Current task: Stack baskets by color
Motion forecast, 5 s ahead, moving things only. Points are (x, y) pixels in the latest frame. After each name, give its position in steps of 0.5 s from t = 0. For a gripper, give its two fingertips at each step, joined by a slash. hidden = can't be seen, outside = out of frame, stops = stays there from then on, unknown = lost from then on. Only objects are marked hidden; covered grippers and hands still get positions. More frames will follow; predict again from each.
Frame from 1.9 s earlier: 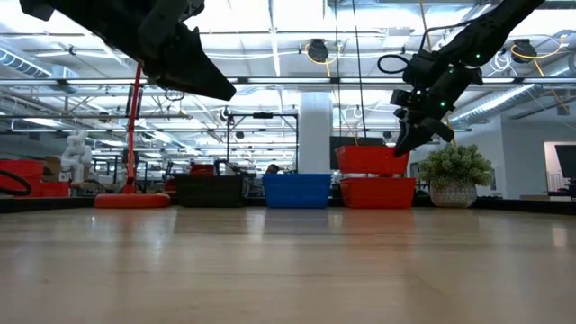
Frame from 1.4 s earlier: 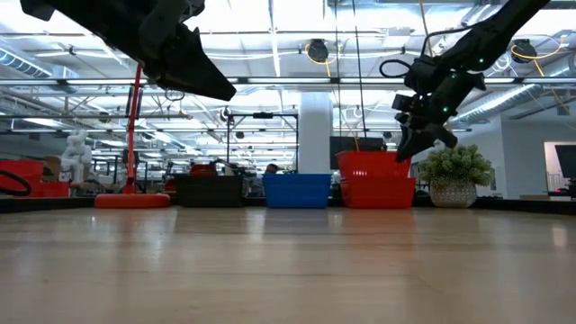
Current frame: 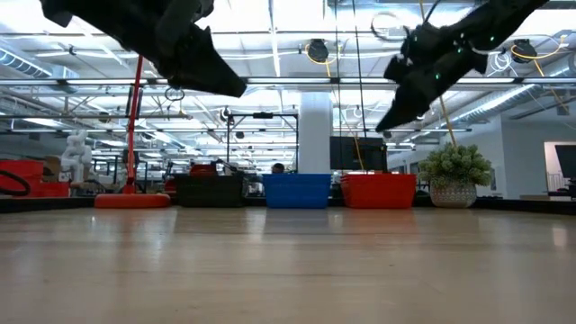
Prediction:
robot's left gripper: (244, 93)/(247, 90) (246, 90)/(249, 88) (239, 86)/(239, 86) (195, 86)/(195, 85) (178, 92)/(178, 92) (171, 91)/(170, 91) (171, 92)/(170, 91) (170, 91)/(170, 91) (170, 91)/(170, 91) (162, 66)/(162, 65) (156, 60)/(155, 60)
robot's right gripper: (377, 134)/(377, 136) (371, 88)/(371, 89) (374, 79)/(374, 80) (391, 101)/(391, 101) (408, 122)/(408, 122) (428, 135)/(428, 135) (450, 117)/(450, 117) (461, 92)/(461, 92) (467, 85)/(467, 85) (462, 96)/(462, 96) (462, 95)/(462, 95)

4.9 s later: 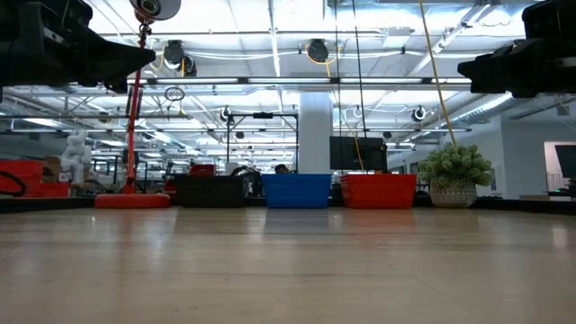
robot's left gripper: (155, 55)/(155, 55) (154, 81)/(154, 81) (146, 89)/(146, 89) (144, 83)/(144, 83) stops

